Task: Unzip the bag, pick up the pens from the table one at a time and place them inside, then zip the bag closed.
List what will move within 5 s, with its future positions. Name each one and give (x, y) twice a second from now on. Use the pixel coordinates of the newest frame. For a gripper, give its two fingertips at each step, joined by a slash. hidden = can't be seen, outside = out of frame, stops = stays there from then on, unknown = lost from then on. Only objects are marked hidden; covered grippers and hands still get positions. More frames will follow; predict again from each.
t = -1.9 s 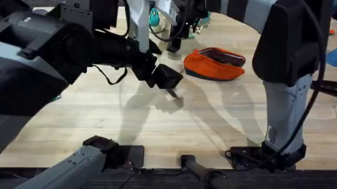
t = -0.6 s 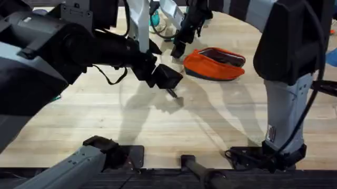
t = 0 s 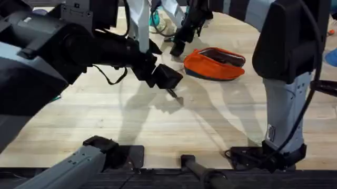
mint green pen: (180, 38) (180, 44) (181, 45) (185, 43) (193, 35) (201, 27) (212, 12) (212, 8) (215, 24) (218, 43) (221, 60)
robot's right gripper: (172, 52)/(178, 36) (175, 49)/(178, 42) (177, 44)/(177, 44) (182, 40)/(182, 40) (183, 28)/(183, 28) (189, 14)/(189, 14) outside (208, 13)/(208, 13) (222, 30)/(222, 30) (223, 49)/(223, 49) (219, 61)/(219, 61)

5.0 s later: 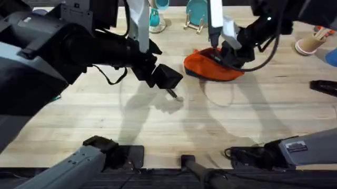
robot's left gripper: (162, 53)/(180, 73) (162, 53)/(180, 73) (162, 53)/(180, 73) (162, 53)/(180, 73) (162, 53)/(180, 73) (161, 53)/(178, 72) (160, 52)/(178, 72) (148, 49)/(174, 50) (139, 67)/(160, 51) (147, 80)/(167, 65) (148, 83)/(167, 68)
robot's right gripper: (219, 61)/(219, 61) (217, 65)/(217, 61) (219, 74)/(216, 52) (220, 63)/(223, 36) (211, 59)/(222, 31) (210, 54)/(232, 37) (212, 58)/(235, 44) stops

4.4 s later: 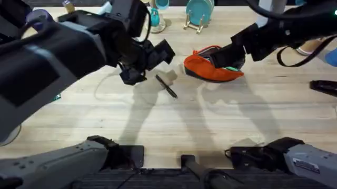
black pen: (166, 86) (166, 86) (166, 86) (166, 86) (165, 88) (160, 92) (159, 92) (165, 72) (181, 39) (213, 16) (235, 26)
robot's left gripper: (146, 77)/(165, 62) (148, 82)/(167, 67) (148, 88)/(166, 75) (148, 90)/(166, 78) (148, 92)/(161, 84) (154, 89)/(157, 87) (155, 87)/(155, 87) (163, 67)/(163, 67) (178, 25)/(178, 25) (215, 11)/(215, 11) (232, 25)/(232, 25)
robot's right gripper: (212, 58)/(235, 45) (212, 58)/(235, 45) (212, 58)/(235, 45) (212, 58)/(235, 45) (211, 56)/(234, 42) (211, 56)/(234, 42) (220, 52)/(246, 37) (250, 53)/(286, 33) (253, 59)/(288, 39) (253, 60)/(289, 38) (256, 58)/(293, 35)

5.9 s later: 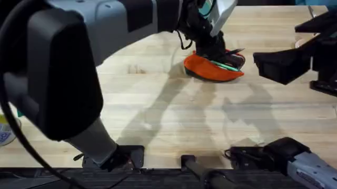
black pen: (229, 53) (221, 59) (218, 61) stops
robot's left gripper: (226, 53)/(226, 53) (214, 59)/(214, 59) (211, 53)/(213, 63) (210, 48)/(215, 69) (216, 35)/(221, 59) (199, 33)/(206, 56) (176, 28)/(186, 50) (167, 18)/(178, 45) (166, 41)/(177, 64) (156, 40)/(168, 61) (147, 39)/(160, 58)

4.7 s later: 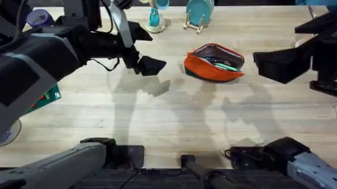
robot's right gripper: (257, 51)/(296, 29) (252, 43)/(290, 26) (252, 34)/(288, 33) (237, 32)/(271, 30) (214, 27)/(244, 20) (191, 32)/(216, 20) (182, 38)/(205, 27) (180, 50)/(200, 40) (180, 56)/(199, 46) stops

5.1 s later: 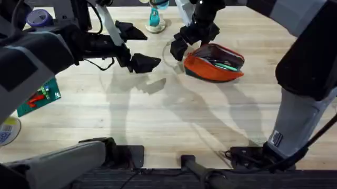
robot's left gripper: (147, 39)/(160, 57) (147, 39)/(160, 57) (147, 39)/(160, 57) (147, 39)/(160, 57) (147, 39)/(160, 57) (147, 39)/(160, 57) (147, 39)/(160, 57) (147, 39)/(160, 57) (147, 39)/(160, 57) (148, 38)/(160, 57) (160, 41)/(169, 59)
robot's right gripper: (180, 58)/(199, 48) (183, 57)/(197, 50) (186, 56)/(193, 52) (187, 55)/(188, 54) (186, 55)/(186, 55) (187, 55)/(187, 55) (187, 51)/(187, 51) (188, 49)/(188, 49) (187, 44)/(187, 44) stops

